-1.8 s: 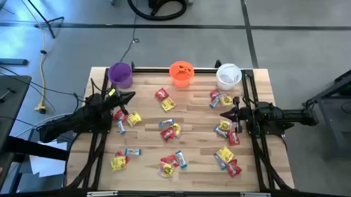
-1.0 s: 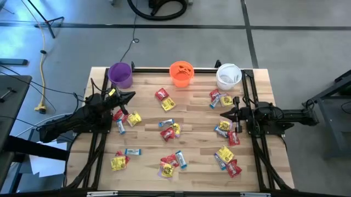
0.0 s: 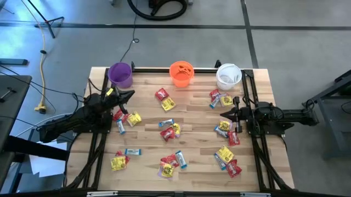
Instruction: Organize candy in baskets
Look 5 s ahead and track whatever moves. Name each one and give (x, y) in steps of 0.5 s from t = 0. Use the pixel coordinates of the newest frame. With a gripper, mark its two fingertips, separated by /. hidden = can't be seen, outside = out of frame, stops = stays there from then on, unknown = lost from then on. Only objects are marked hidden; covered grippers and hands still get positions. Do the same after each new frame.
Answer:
blue candy bar: (166, 123) (166, 123) (166, 123) (166, 123) (166, 123) (166, 123) (167, 123) (168, 107) (170, 88) (177, 72) (180, 70)
robot's left gripper: (135, 91)/(135, 91) (123, 78)/(123, 78) (132, 83)/(132, 83) (155, 106)/(155, 106) (157, 116)/(157, 117) (163, 117)/(165, 121) (165, 120)/(167, 126) (163, 120)/(164, 124) (169, 98)/(170, 99) (175, 71)/(175, 72) (180, 74)/(181, 75)

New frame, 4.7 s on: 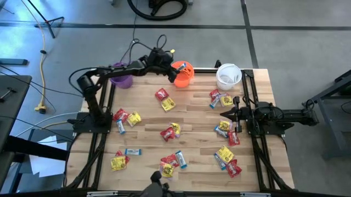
blue candy bar: (180, 67) (180, 72) (180, 77) stops
robot's left gripper: (178, 71)/(179, 72) (179, 75)/(181, 76) (181, 77)/(182, 79) (174, 90)/(174, 90) (160, 94)/(160, 94) (153, 89)/(153, 89) (152, 88)/(152, 88) (153, 89)/(153, 89) (152, 87)/(152, 87) stops
robot's right gripper: (220, 115)/(220, 114) (220, 114)/(220, 114) (231, 89)/(231, 89) (239, 81)/(239, 81) (227, 94)/(227, 94) (226, 102)/(229, 102) (223, 101)/(228, 100) (222, 105)/(227, 103) (224, 106)/(226, 105) (220, 111)/(221, 111) (216, 86)/(216, 86)

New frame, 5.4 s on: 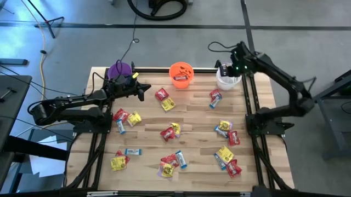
robot's left gripper: (151, 86)/(151, 86) (151, 86)/(151, 86) (151, 86)/(151, 86) (151, 90)/(151, 90) (151, 92)/(151, 92) (140, 102)/(140, 102) (126, 112)/(126, 113) (124, 112)/(126, 117) stops
robot's right gripper: (227, 75)/(227, 75) (226, 77)/(226, 77) (225, 80)/(226, 80) (225, 80)/(229, 80) (222, 74)/(222, 74) (208, 74)/(208, 74) (205, 74)/(205, 74) (200, 79)/(200, 79) (197, 80)/(197, 80) stops

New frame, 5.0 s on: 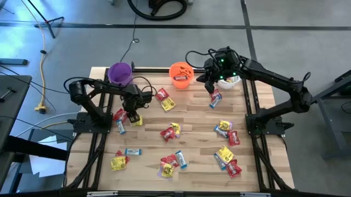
red candy packet: (121, 115) (120, 117) (124, 114) (130, 93) (128, 80) (124, 78) (123, 75) (122, 73) (123, 76) stops
robot's left gripper: (126, 113)/(127, 117) (125, 114)/(126, 116) (131, 111)/(131, 111) (138, 91)/(138, 91) (121, 63)/(121, 63) (123, 72)/(123, 72) (122, 69)/(122, 69) (120, 66)/(120, 66) (125, 71)/(125, 71) (125, 77)/(125, 77) (127, 69)/(130, 71)

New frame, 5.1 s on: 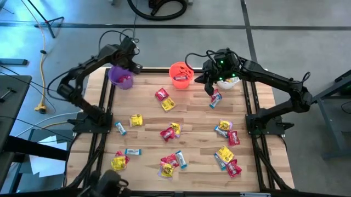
yellow candy packet: (166, 170) (166, 170) (166, 170) (166, 170) (167, 170) (167, 171) (168, 172) (168, 174) (165, 176) (163, 179) (163, 179)
robot's left gripper: (130, 67)/(133, 69) (147, 72)/(149, 73) (156, 104)/(156, 104) (151, 138)/(151, 138) (156, 159)/(155, 161) (161, 162)/(160, 168) (163, 162)/(162, 168) (165, 163)/(164, 167) (163, 168)/(163, 168) (158, 170)/(159, 173) (161, 168)/(162, 172)
robot's right gripper: (195, 81)/(195, 81) (193, 87)/(193, 87) (194, 104)/(194, 104) (192, 117)/(192, 117) (192, 123)/(192, 123) (192, 125)/(192, 125) stops

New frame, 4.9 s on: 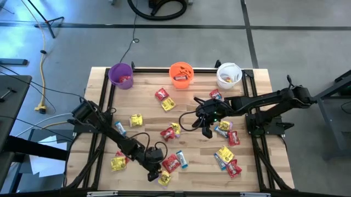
yellow candy packet: (163, 179) (163, 179) (163, 180) (163, 181) (163, 182) (163, 182) (165, 182) (167, 171) (168, 152) (167, 140) (165, 134)
robot's left gripper: (161, 168)/(162, 173) (162, 167)/(163, 172) (164, 167)/(164, 170) (162, 170)/(162, 170) (162, 172)/(160, 178) (160, 173)/(158, 180) (160, 176)/(159, 177) (161, 169)/(161, 169) (166, 153)/(166, 153) (171, 125)/(171, 125) (166, 115)/(166, 115)
robot's right gripper: (193, 126)/(193, 126) (193, 126)/(193, 126) (193, 126)/(193, 126) (193, 126)/(193, 126) (193, 127)/(193, 127) (193, 127)/(193, 127) (193, 127)/(193, 127) (192, 127)/(192, 127) (189, 126)/(189, 126) (185, 119)/(185, 119) (184, 112)/(184, 108)

